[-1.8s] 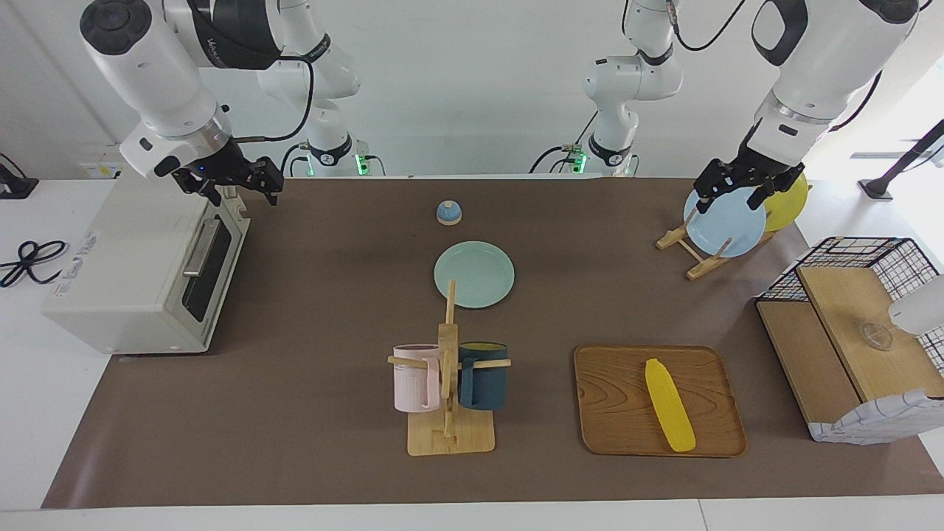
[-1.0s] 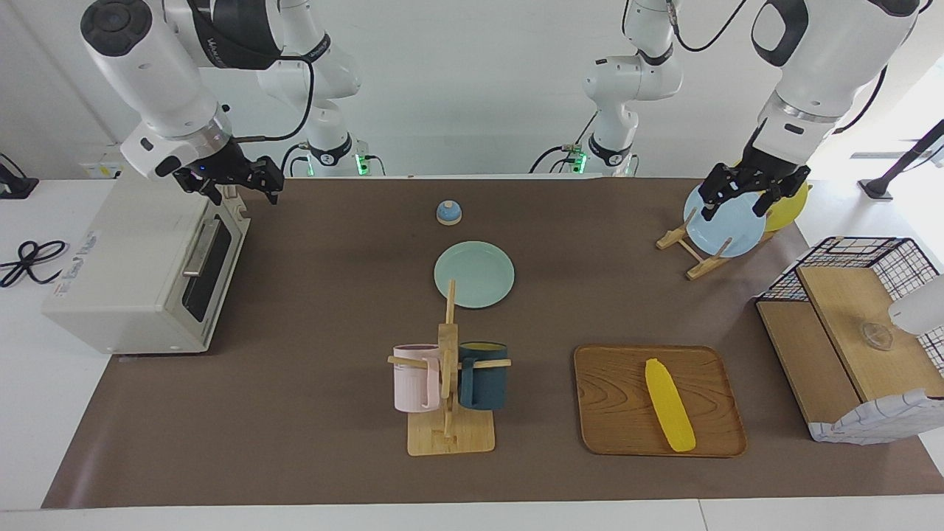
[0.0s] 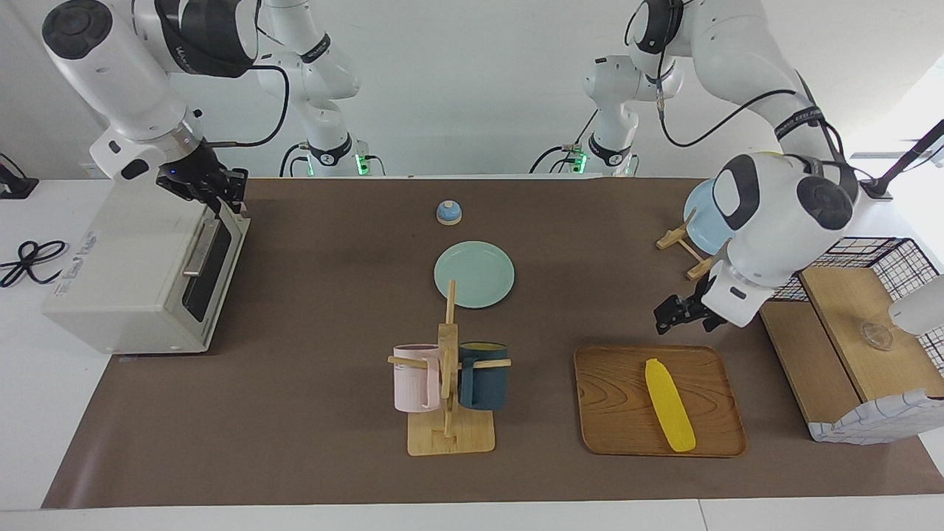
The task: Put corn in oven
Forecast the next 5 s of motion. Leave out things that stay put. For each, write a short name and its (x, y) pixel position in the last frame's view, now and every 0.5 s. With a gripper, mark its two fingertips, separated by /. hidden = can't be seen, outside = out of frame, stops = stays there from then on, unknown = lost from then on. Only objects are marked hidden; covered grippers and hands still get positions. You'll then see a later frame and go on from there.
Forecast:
yellow corn cob: (670, 404) (670, 404) (670, 404) (670, 404) (669, 398) (631, 323) (542, 290) (491, 274) (483, 273) (476, 273) (474, 273)
oven door with glass window: (211, 271) (211, 271) (211, 271) (211, 271) (213, 271) (221, 273) (232, 276) (248, 285) (253, 288) stops
robot's left gripper: (655, 361)/(699, 358) (664, 397)/(707, 393) (653, 406)/(696, 403) (657, 415)/(688, 413) (658, 408)/(684, 407) (624, 337)/(650, 334) (520, 292)/(545, 291) (478, 281)/(501, 282) (463, 282)/(485, 283) (460, 280)/(493, 281) (485, 266)/(524, 267)
robot's right gripper: (217, 220)/(222, 220) (207, 238)/(208, 238) (203, 241)/(203, 241) (199, 243)/(199, 243) (205, 244)/(206, 244) (225, 247)/(225, 247) (259, 258)/(259, 258) (289, 276)/(289, 276) (300, 285)/(301, 285) (305, 287)/(305, 287) (322, 281)/(323, 281)

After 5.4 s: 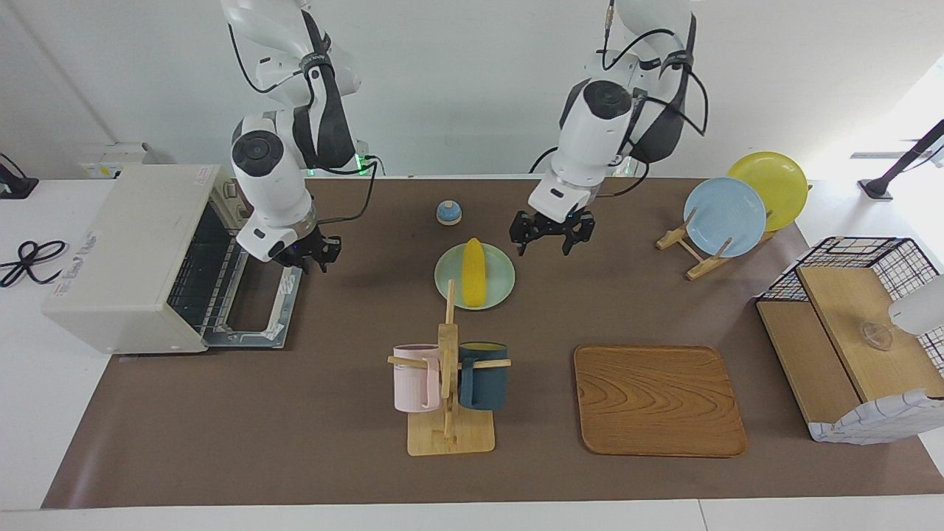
yellow corn cob: (474, 273) (474, 273) (474, 273) (474, 273) (474, 273) (469, 271) (450, 276) (391, 281) (315, 282) (243, 271) (211, 274)
light green plate: (474, 274) (474, 274) (474, 274) (474, 274) (474, 274) (470, 274) (452, 278) (395, 282) (320, 282) (247, 271) (216, 273)
robot's left gripper: (545, 255)/(587, 253) (674, 243)/(720, 240) (688, 211)/(734, 209) (686, 199)/(734, 198) (691, 201)/(740, 199) (689, 205)/(738, 203) stops
robot's right gripper: (303, 269)/(326, 266) (345, 240)/(389, 230) (415, 218)/(460, 216) (498, 251)/(538, 251) (505, 272)/(530, 269) (499, 270)/(508, 269) (486, 271)/(488, 271) (435, 281)/(436, 281) (357, 275)/(358, 275) (290, 267)/(291, 267) (254, 268)/(255, 268)

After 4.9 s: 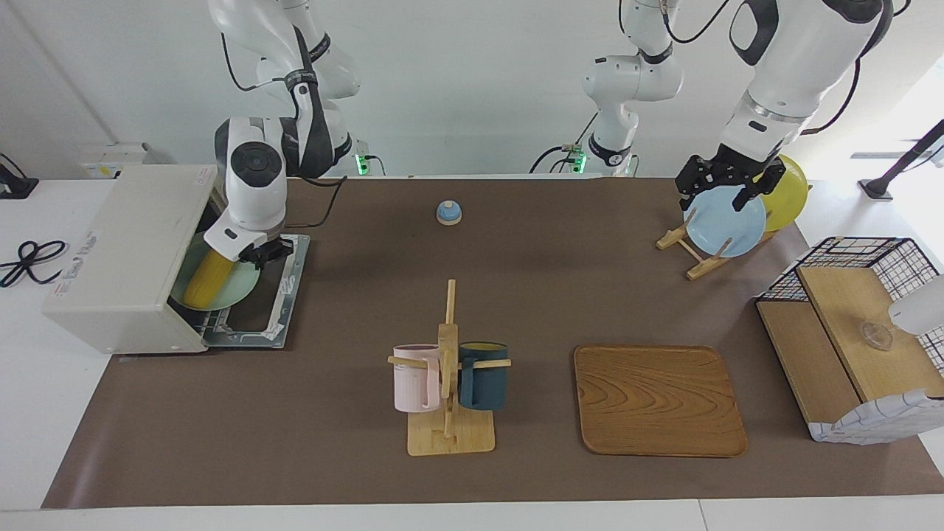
oven door with glass window: (257, 291) (257, 291) (257, 291) (257, 291) (257, 291) (257, 291) (257, 291) (254, 288) (241, 281) (215, 271) (211, 271)
robot's right gripper: (258, 268)/(259, 268) (244, 268)/(248, 267) (236, 269)/(253, 268) (263, 269)/(272, 269) (310, 269)/(311, 269) (311, 262)/(311, 262) (308, 260)/(309, 260) (307, 258)/(307, 258) (282, 247)/(282, 247) (210, 230)/(210, 230) (207, 230)/(207, 230)

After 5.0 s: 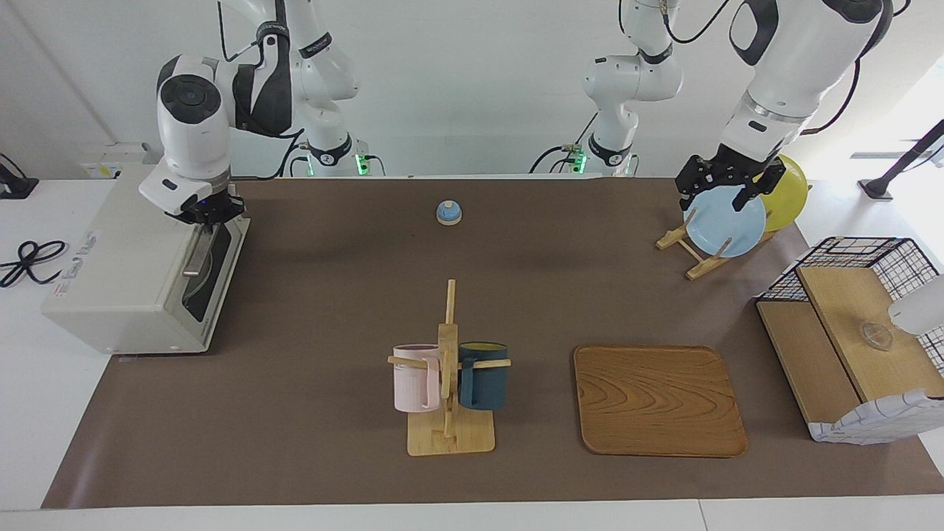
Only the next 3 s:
robot's right gripper: (206, 230)/(207, 230) (222, 220)/(223, 220) (255, 216)/(256, 216) (240, 207)/(267, 204) (218, 208)/(270, 204) (217, 213)/(269, 210) (213, 216)/(266, 212)

